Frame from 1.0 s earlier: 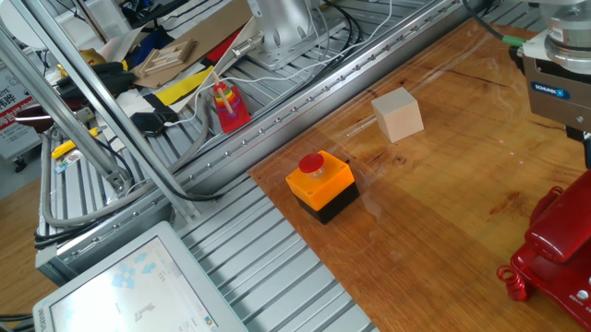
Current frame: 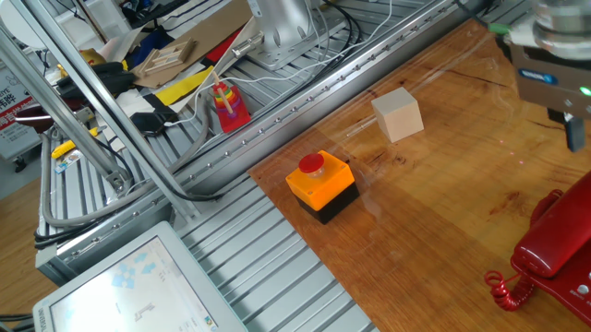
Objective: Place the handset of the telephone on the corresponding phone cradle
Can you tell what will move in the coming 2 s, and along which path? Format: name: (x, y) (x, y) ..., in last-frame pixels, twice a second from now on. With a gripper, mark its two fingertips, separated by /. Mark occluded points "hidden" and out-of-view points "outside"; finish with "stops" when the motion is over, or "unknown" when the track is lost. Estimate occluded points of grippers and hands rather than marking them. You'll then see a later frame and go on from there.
robot gripper: (575, 150)/(589, 171) (556, 140)/(570, 154) (532, 126)/(544, 132) (519, 118)/(530, 121) (511, 113)/(522, 115)

